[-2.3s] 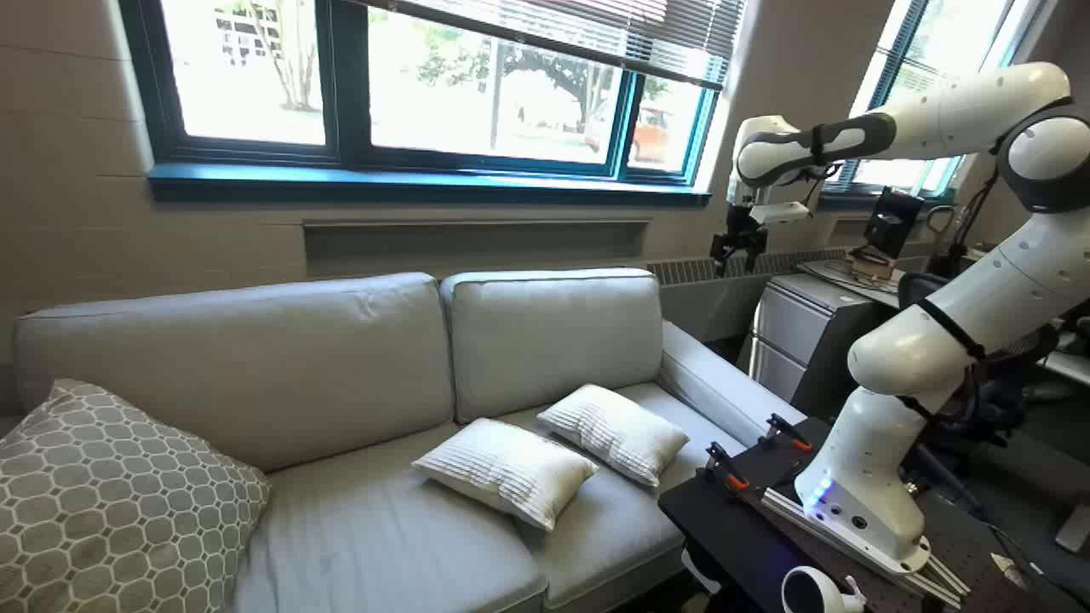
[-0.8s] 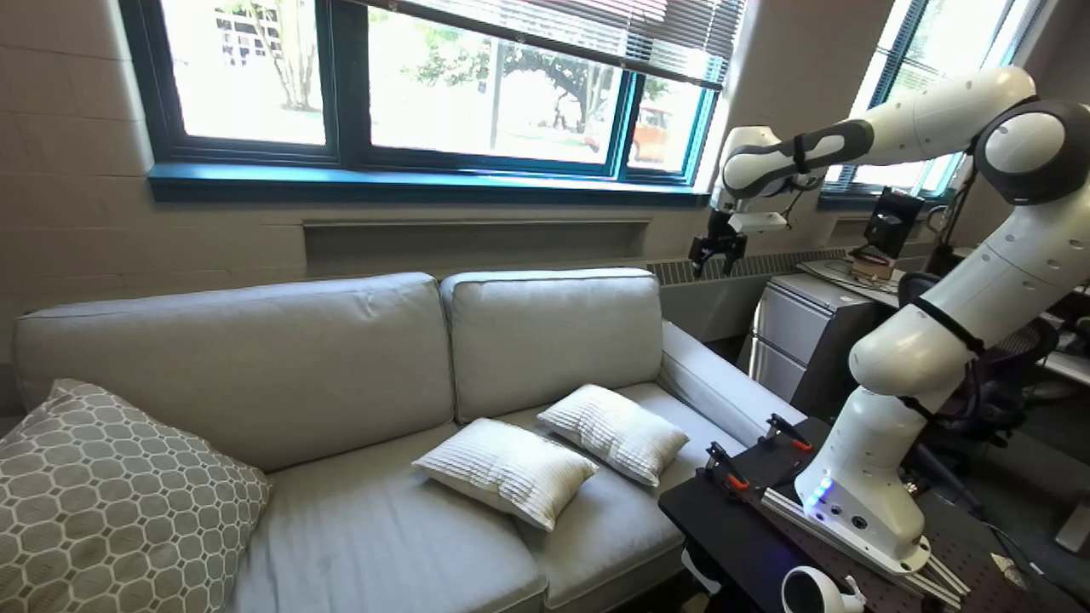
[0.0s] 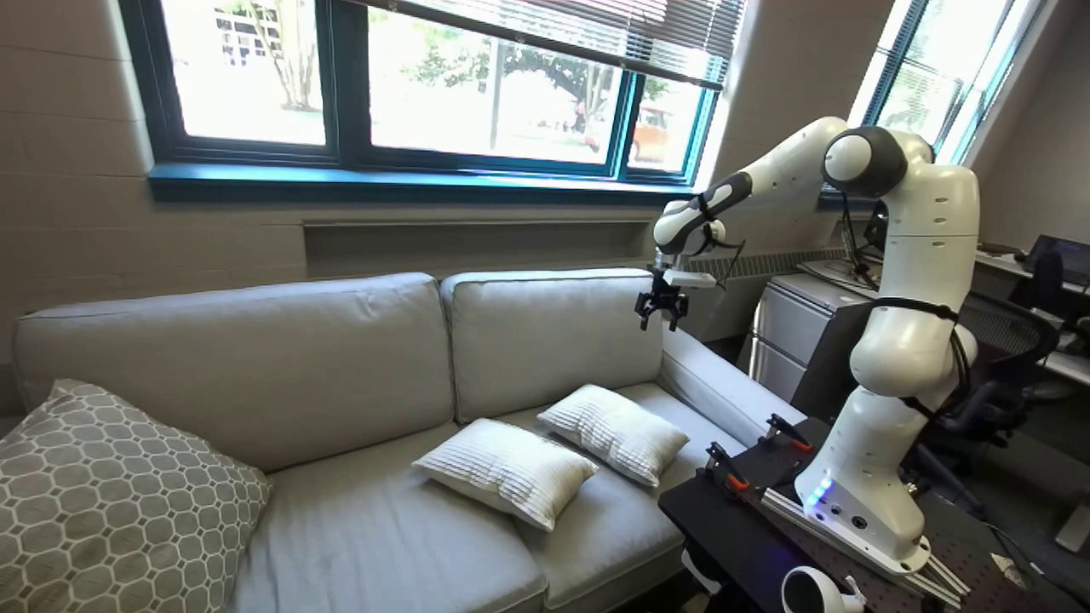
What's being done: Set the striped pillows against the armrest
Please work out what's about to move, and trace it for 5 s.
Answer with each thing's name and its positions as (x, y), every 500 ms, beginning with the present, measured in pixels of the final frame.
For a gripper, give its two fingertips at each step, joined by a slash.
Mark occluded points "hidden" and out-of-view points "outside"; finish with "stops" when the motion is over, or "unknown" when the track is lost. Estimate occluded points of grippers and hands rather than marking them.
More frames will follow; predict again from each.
white striped pillow: (613, 433) (613, 433) (613, 433) (613, 433) (613, 433) (613, 434) (612, 431) (611, 423) (618, 405) (647, 386) (677, 384)
gripper: (672, 330)/(646, 329) (675, 330)/(649, 331) (660, 364)/(633, 367) (641, 402)/(615, 398) (629, 417)/(603, 408) (626, 421)/(607, 415) (617, 413)/(613, 412) (611, 397)/(610, 397) (617, 379)/(616, 379) (649, 351)/(648, 351) (698, 337)/(697, 336)

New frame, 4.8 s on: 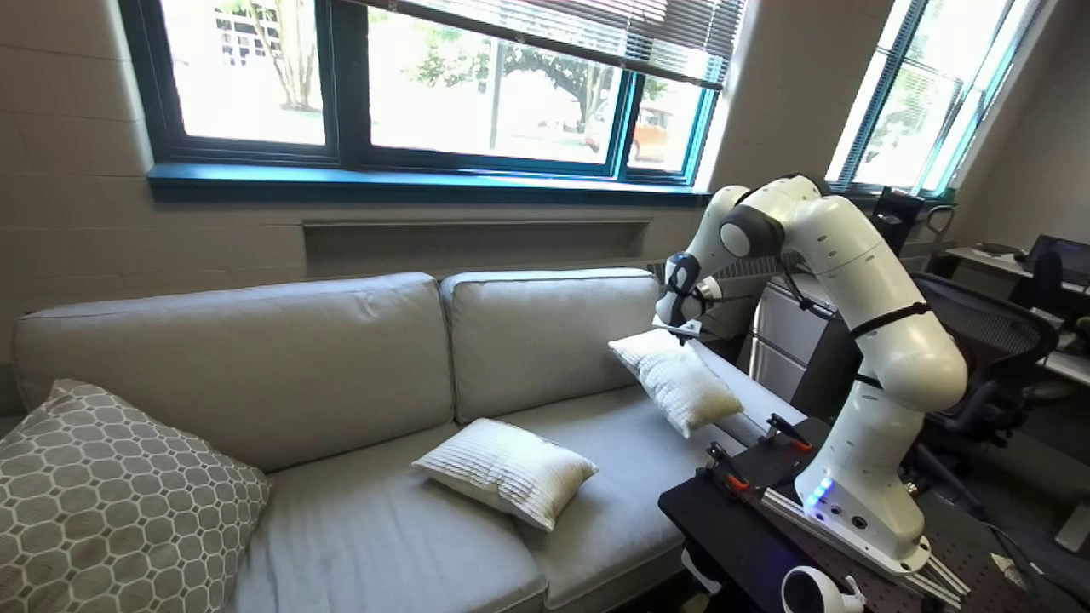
white striped pillow: (676, 380) (678, 392) (679, 404) stops
gripper: (682, 343)/(681, 343) (706, 329)/(705, 329) (686, 342)/(674, 339) (688, 368)/(665, 362) (701, 387)/(675, 384) (695, 389)/(668, 388) (704, 384)/(678, 388) (688, 395)/(663, 391) (689, 398)/(664, 394) (680, 397)/(656, 394) (678, 389)/(659, 388)

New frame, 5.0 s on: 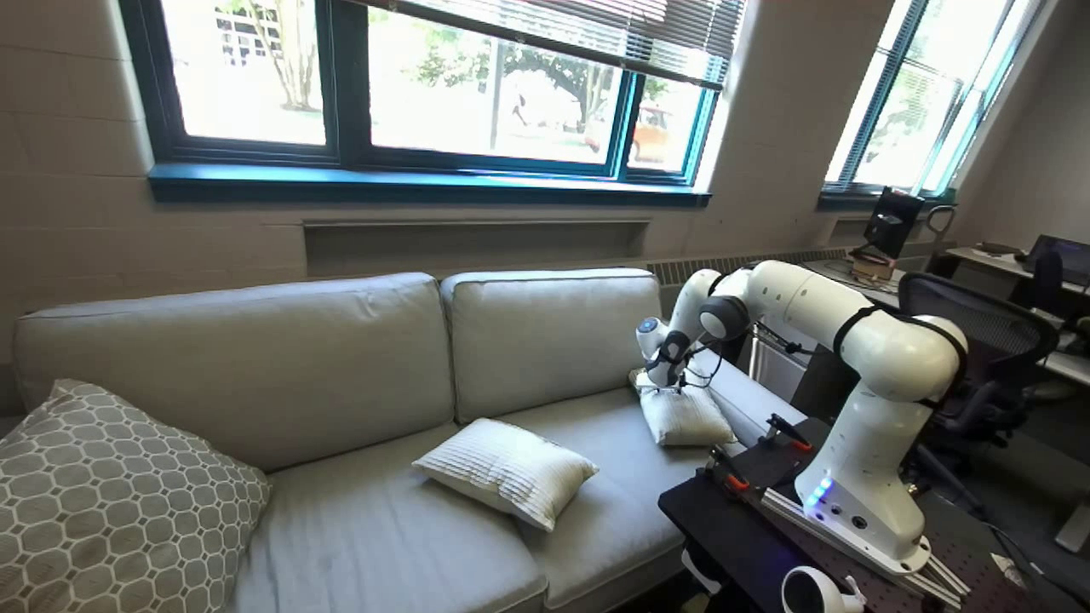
white striped pillow: (680, 407) (680, 407) (668, 395) (657, 383) (675, 374) (683, 382) (690, 392) (688, 388) (684, 377) (694, 378) (710, 382)
gripper: (678, 389)/(659, 388) (676, 392)/(670, 392) (661, 385)/(660, 384) (659, 356)/(658, 355) (684, 345)/(683, 344) (696, 358)/(696, 357) (706, 374)/(706, 373) (691, 368)/(692, 368) (696, 357)/(697, 357) (706, 355)/(707, 355) (726, 358)/(728, 358)

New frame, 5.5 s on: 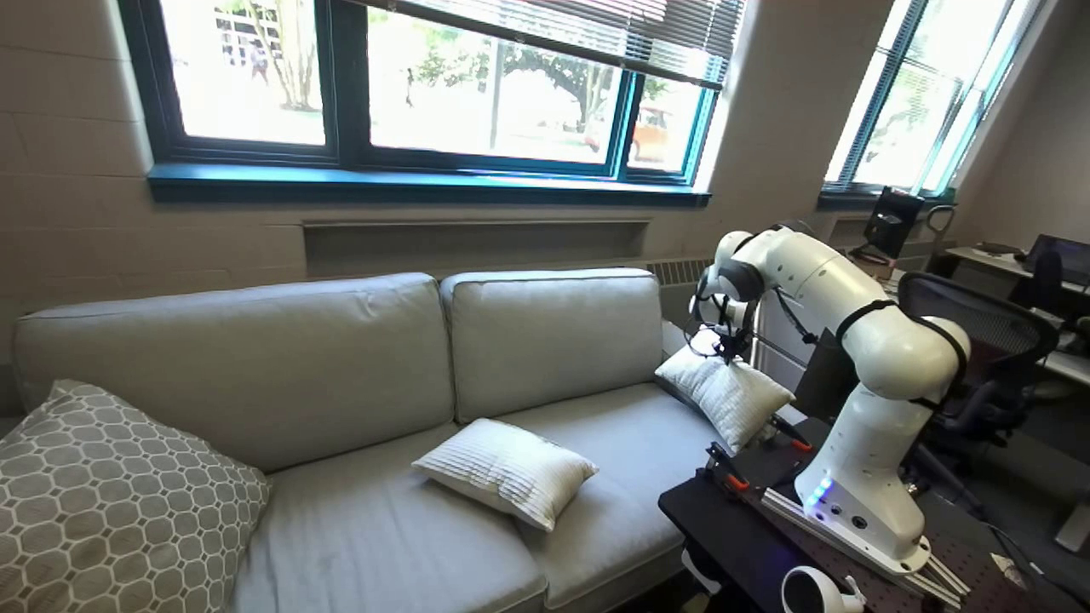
white striped pillow: (724, 387) (714, 396) (708, 394) (698, 388) (688, 383) (688, 381) (688, 379) (692, 370) (710, 378) (723, 389) (730, 396)
gripper: (728, 364)/(729, 364) (708, 376)/(709, 376) (709, 375)/(710, 374) (696, 362)/(697, 362) (692, 360)/(693, 360) (705, 365)/(706, 364) (700, 363)/(701, 363) (698, 340)/(699, 339) (714, 347)/(716, 346) (729, 364)/(730, 363) (733, 372)/(734, 372)

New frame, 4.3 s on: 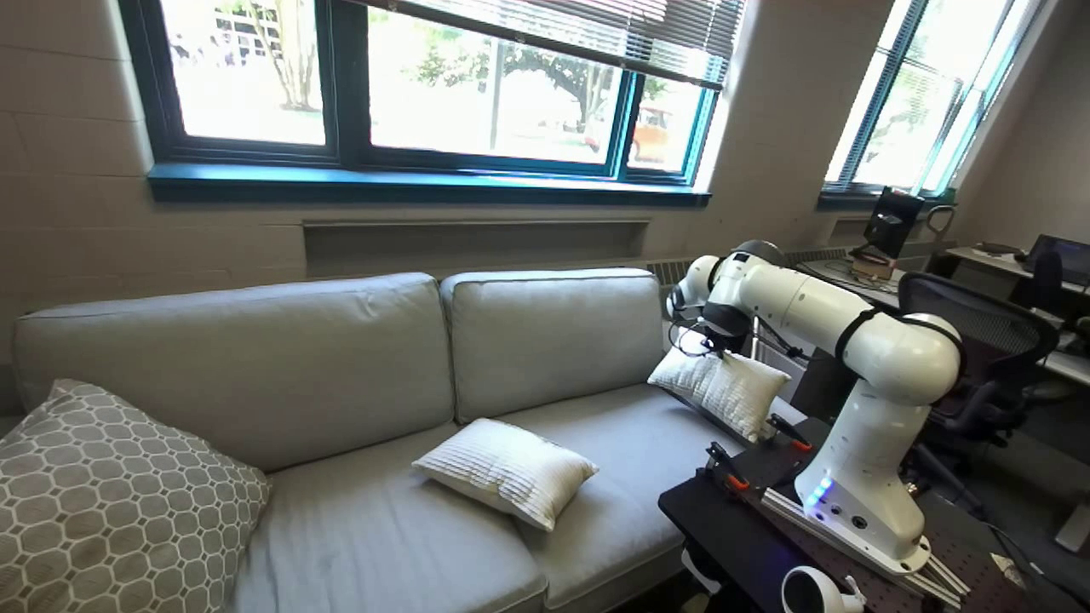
white striped pillow: (719, 385) (728, 394) (727, 396) (718, 389) (712, 389) (707, 392) (701, 397) stops
gripper: (722, 356)/(723, 356) (733, 370)/(735, 369) (730, 372)/(732, 372) (723, 365)/(724, 364) (716, 360)/(718, 360) (712, 367)/(714, 366) (704, 375)/(706, 375) (706, 373)/(707, 373) (702, 371)/(708, 369) (689, 368)/(706, 362) (626, 356)/(642, 350)

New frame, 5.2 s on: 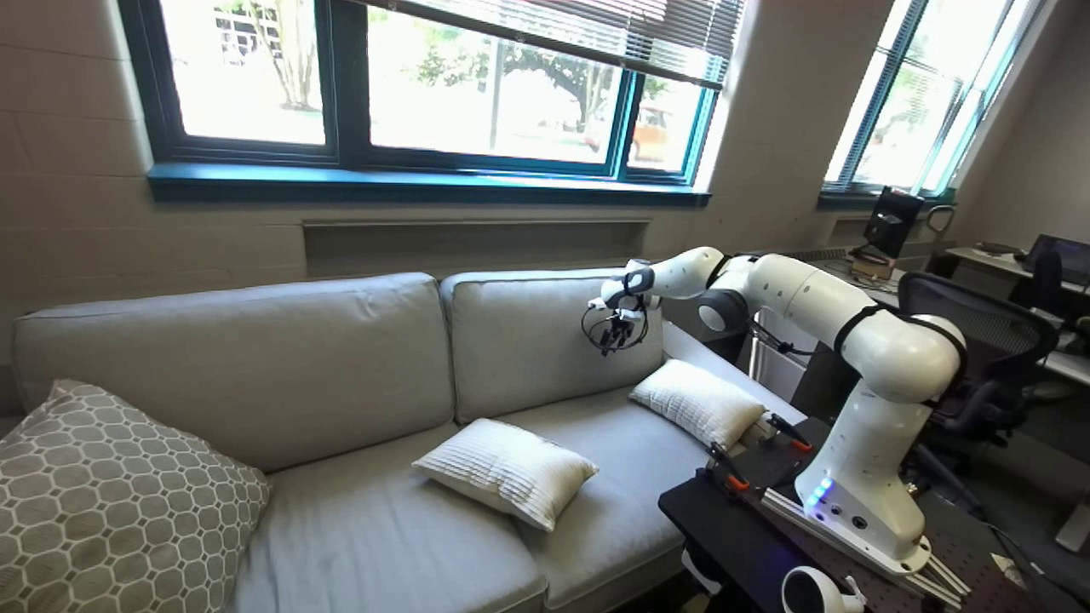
gripper: (606, 354)/(621, 347) (606, 355)/(620, 349) (598, 367)/(613, 359) (561, 381)/(573, 376) (547, 390)/(556, 386) (548, 393)/(557, 390) (538, 433)/(552, 433) (535, 461)/(552, 465) (545, 457)/(552, 460) (545, 453)/(546, 454) (552, 440)/(553, 441)

